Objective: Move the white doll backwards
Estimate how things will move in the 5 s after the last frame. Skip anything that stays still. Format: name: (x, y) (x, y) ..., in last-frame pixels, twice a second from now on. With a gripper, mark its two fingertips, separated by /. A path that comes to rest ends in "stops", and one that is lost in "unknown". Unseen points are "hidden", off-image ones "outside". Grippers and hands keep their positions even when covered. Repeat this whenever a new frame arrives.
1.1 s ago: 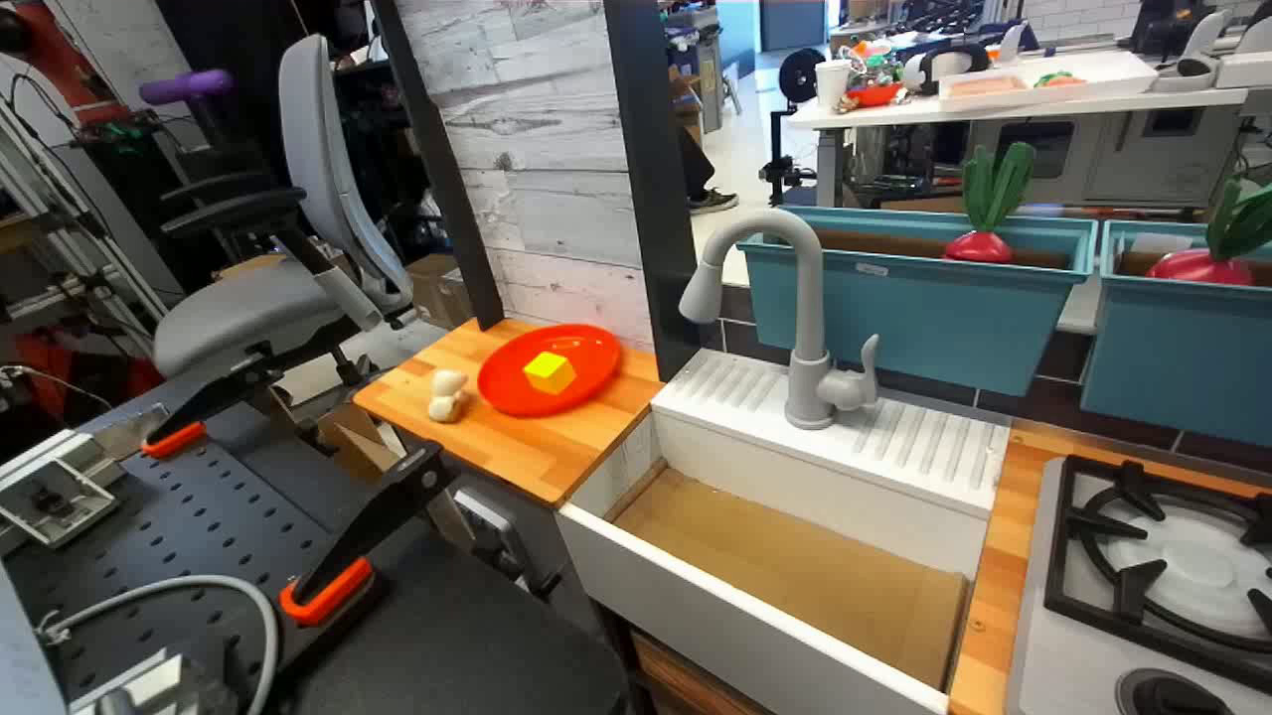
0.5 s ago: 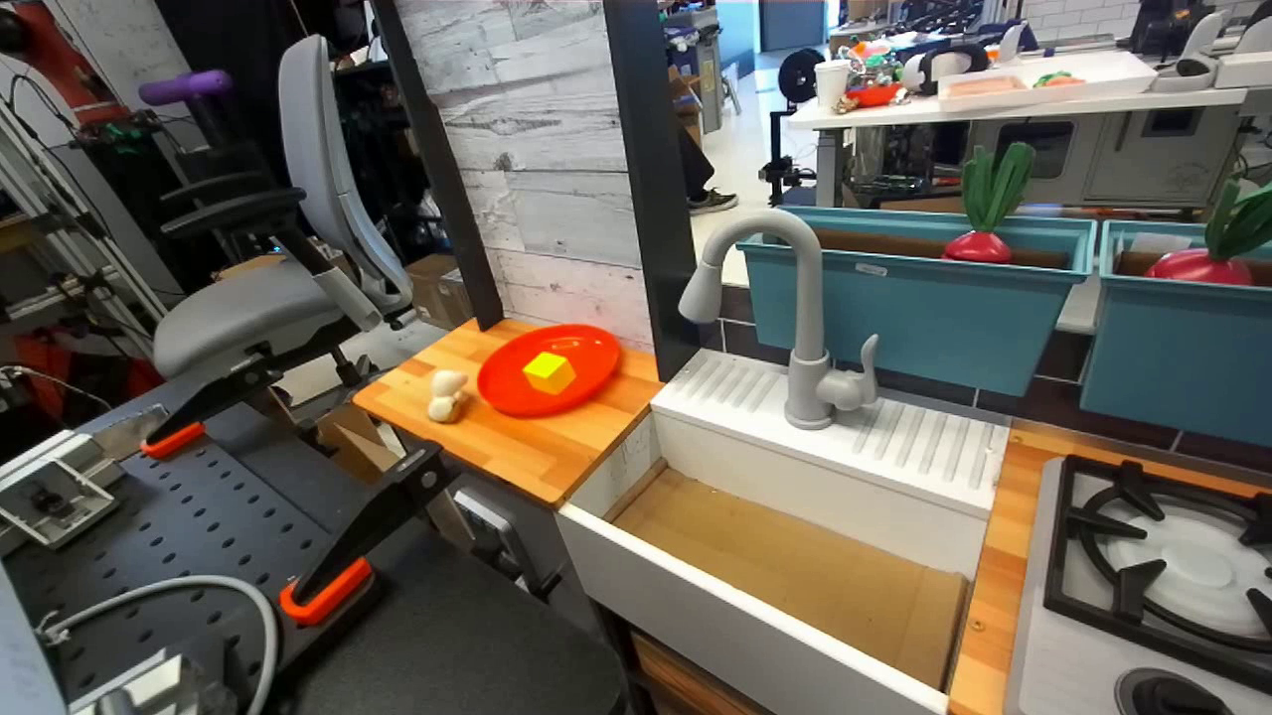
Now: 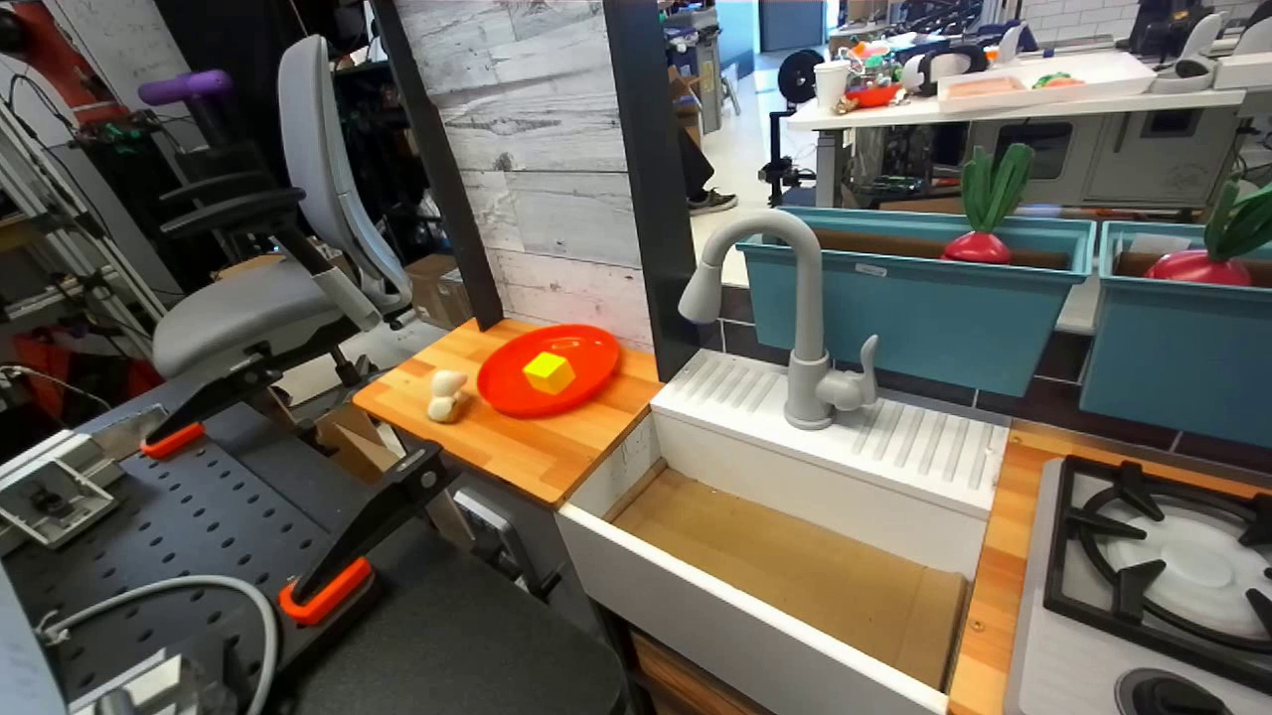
small white doll: (447, 395) (447, 395) (447, 395) (447, 395) (447, 395) (447, 395) (446, 392) (442, 387) (429, 340) (451, 304) (483, 310)
gripper: outside (377, 175)/(299, 156) (433, 262)/(369, 241) (446, 272)/(383, 252) (448, 318)/(388, 296) (451, 390)/(397, 371) (458, 410)/(421, 397) (455, 404)/(444, 400) (441, 356)/(432, 353) (462, 316)/(454, 313) (492, 324)/(484, 321)

